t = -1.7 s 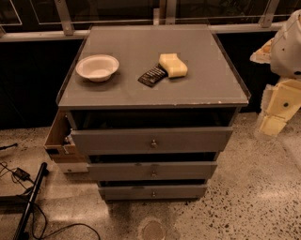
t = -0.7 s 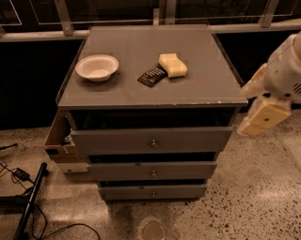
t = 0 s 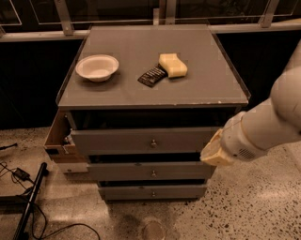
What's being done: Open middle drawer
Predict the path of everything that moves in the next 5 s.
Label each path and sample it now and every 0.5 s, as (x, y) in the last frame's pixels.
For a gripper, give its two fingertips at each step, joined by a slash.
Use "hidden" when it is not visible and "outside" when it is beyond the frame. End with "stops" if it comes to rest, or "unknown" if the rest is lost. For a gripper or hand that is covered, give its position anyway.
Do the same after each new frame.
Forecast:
robot gripper: (201, 155)/(201, 160) (200, 162)/(200, 167) (199, 170)/(199, 174) (195, 178)/(195, 183) (186, 189)/(185, 194) (185, 192)/(184, 196) (184, 194)/(183, 199) (185, 191)/(182, 205) (191, 178)/(182, 215) (195, 169)/(183, 218) (194, 166)/(183, 214)

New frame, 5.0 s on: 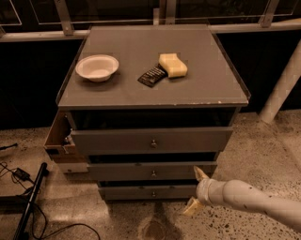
grey middle drawer: (152, 170) (152, 170) (152, 170) (152, 170) (152, 170) (152, 170) (152, 170) (152, 172) (152, 174) (152, 176) (152, 180)
robot gripper: (194, 166)/(183, 214) (195, 159)/(183, 205) (193, 155)/(183, 199) (190, 153)/(182, 196) (186, 154)/(179, 195) (182, 155)/(176, 196) (182, 157)/(178, 199) (183, 159)/(180, 202) (185, 163)/(184, 205) (187, 167)/(190, 208) (188, 175)/(197, 215)

